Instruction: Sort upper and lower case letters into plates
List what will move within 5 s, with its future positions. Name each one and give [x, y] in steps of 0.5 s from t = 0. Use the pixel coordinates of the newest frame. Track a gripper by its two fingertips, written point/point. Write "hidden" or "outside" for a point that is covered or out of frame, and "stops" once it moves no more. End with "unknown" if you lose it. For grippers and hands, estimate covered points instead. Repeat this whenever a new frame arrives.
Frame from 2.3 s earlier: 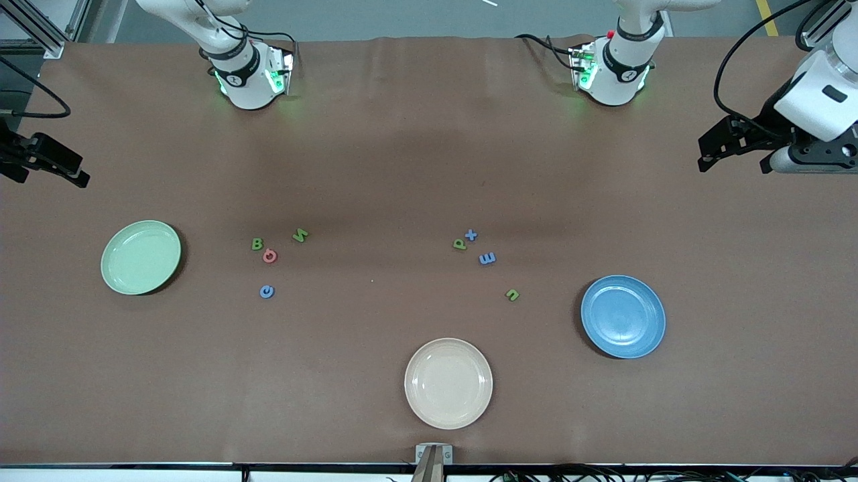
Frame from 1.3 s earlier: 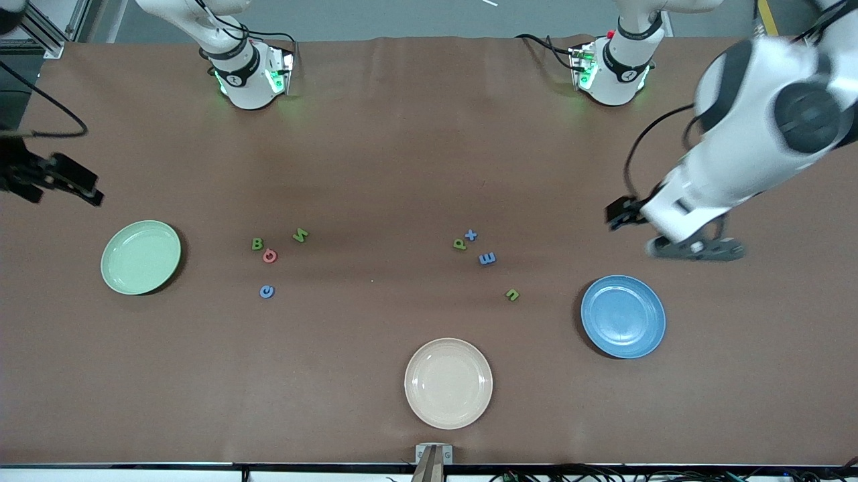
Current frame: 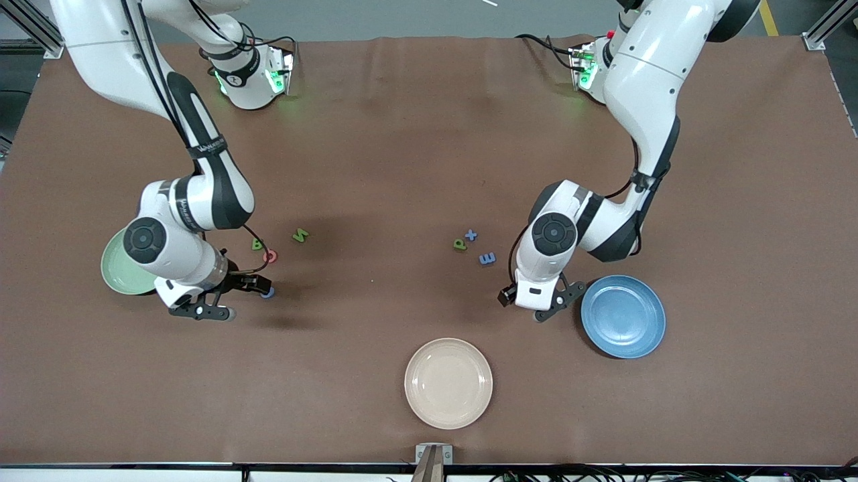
blue letter G: [267, 291] [267, 291] [267, 291] [262, 291] [221, 282] hidden [157, 250] hidden hidden hidden [157, 250]
robot's left gripper: [512, 296]/[538, 277] [508, 299]/[528, 281] [512, 295]/[522, 286] [519, 305]/[526, 299] [583, 319]/[592, 314] [624, 314]/[634, 310] [618, 313]/[640, 305] [520, 291]/[553, 275] [479, 268]/[507, 258] [480, 260]/[503, 252] [485, 261]/[498, 256]
robot's right gripper: [230, 288]/[265, 291] [245, 286]/[277, 290] [253, 288]/[277, 291] [256, 290]/[268, 291] [235, 284]/[247, 285] [154, 254]/[166, 253] [147, 250]/[158, 248] [146, 249]/[167, 246] [167, 257]/[199, 256] [221, 260]/[254, 259] [244, 257]/[277, 254]

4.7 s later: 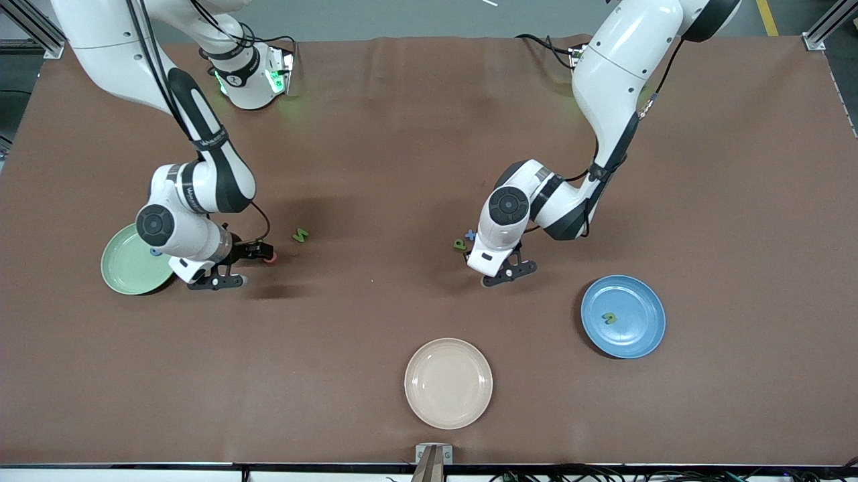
red letter Q: [269, 256] [269, 256] [269, 256] hidden hidden hidden hidden hidden hidden [142, 241] [142, 241]
robot's left gripper: [482, 260]/[499, 254] [506, 279]/[519, 273] [607, 311]/[622, 307] [623, 311]/[646, 305] [557, 293]/[592, 284] [460, 251]/[493, 238] [444, 249]/[473, 232] [460, 256]/[485, 235] [471, 246]/[489, 225] [471, 242]/[485, 224] [468, 236]/[480, 221]
robot's right gripper: [235, 259]/[268, 256] [249, 255]/[282, 252] [252, 256]/[281, 253] [257, 257]/[279, 255] [259, 258]/[276, 256] [260, 258]/[273, 257] [223, 254]/[236, 254] [126, 238]/[139, 236] [129, 241]/[141, 239] [133, 241]/[152, 237] [136, 245]/[169, 237]

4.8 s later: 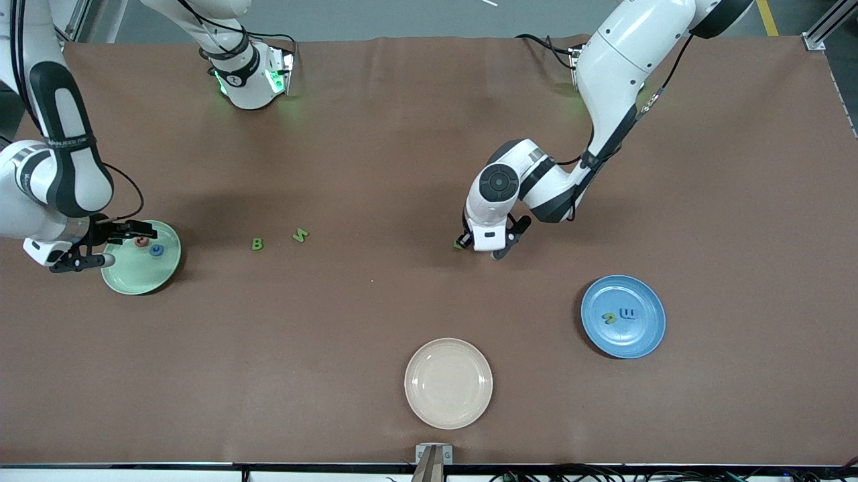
green letter B: [257, 244] [257, 244] [257, 244] [257, 244] [257, 244] [257, 244] hidden hidden hidden hidden [168, 237]
robot's left gripper: [468, 238]/[481, 221] [469, 235]/[479, 222] [469, 235]/[478, 225] [468, 239]/[474, 231] [469, 238]/[473, 233] [469, 240]/[474, 234] [476, 247]/[481, 239] stops
robot's right gripper: [124, 241]/[156, 235] [170, 247]/[204, 240] [212, 250]/[247, 245] [230, 252]/[264, 247] [239, 248]/[264, 245] [241, 247]/[264, 245] [248, 246]/[259, 246] [244, 238]/[254, 238] [158, 234]/[167, 232] [159, 237]/[168, 234] [156, 239]/[174, 234]

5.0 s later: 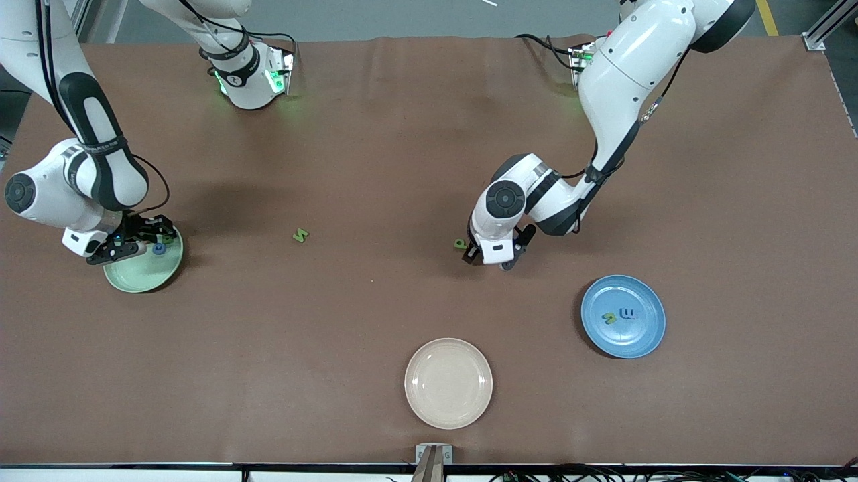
robot's left gripper: [477, 243]/[481, 238] [474, 237]/[474, 237] [473, 248]/[473, 248] [488, 264]/[488, 264] [558, 293]/[559, 293] [627, 305]/[630, 303] [606, 310]/[632, 295] [502, 275]/[533, 255] [452, 256]/[472, 233] [452, 249]/[464, 230] [459, 251]/[465, 242]
robot's right gripper: [157, 239]/[174, 234] [160, 242]/[192, 238] [211, 236]/[242, 246] [247, 233]/[274, 251] [272, 233]/[300, 248] [279, 232]/[305, 244] [284, 230]/[307, 240] [291, 231]/[310, 238] [297, 233]/[308, 238] [296, 232]/[306, 237] [223, 231]/[236, 234]

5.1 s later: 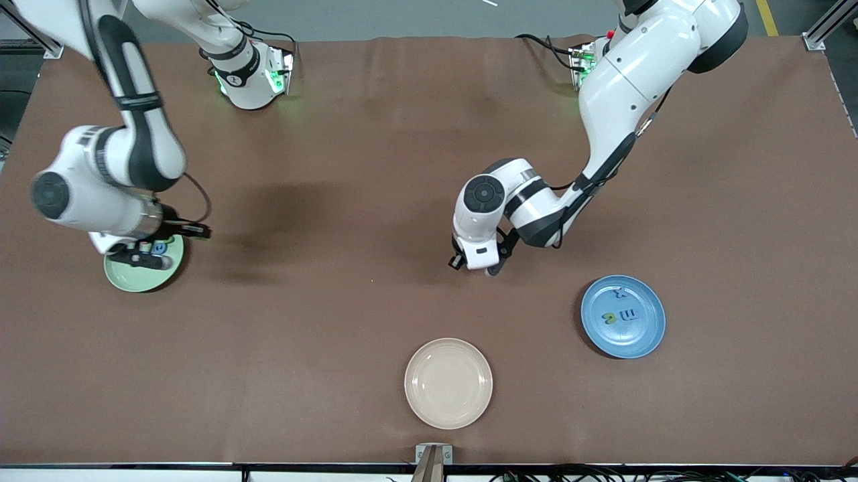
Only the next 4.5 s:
robot's left gripper: [464, 257]/[469, 249] [533, 293]/[541, 284] [618, 309]/[628, 302] [618, 312]/[638, 298] [610, 317]/[648, 300] [632, 277]/[681, 263] [694, 211]/[753, 205] [724, 163]/[781, 158] [704, 140]/[761, 138] [687, 140]/[745, 139]
robot's right gripper: [194, 232]/[206, 234] [138, 235]/[150, 235] [138, 241]/[150, 241] [129, 250]/[141, 250] [126, 255]/[146, 254] [124, 252]/[158, 253] [87, 214]/[127, 213] [71, 189]/[122, 190] [48, 180]/[101, 182] [34, 179]/[87, 182]

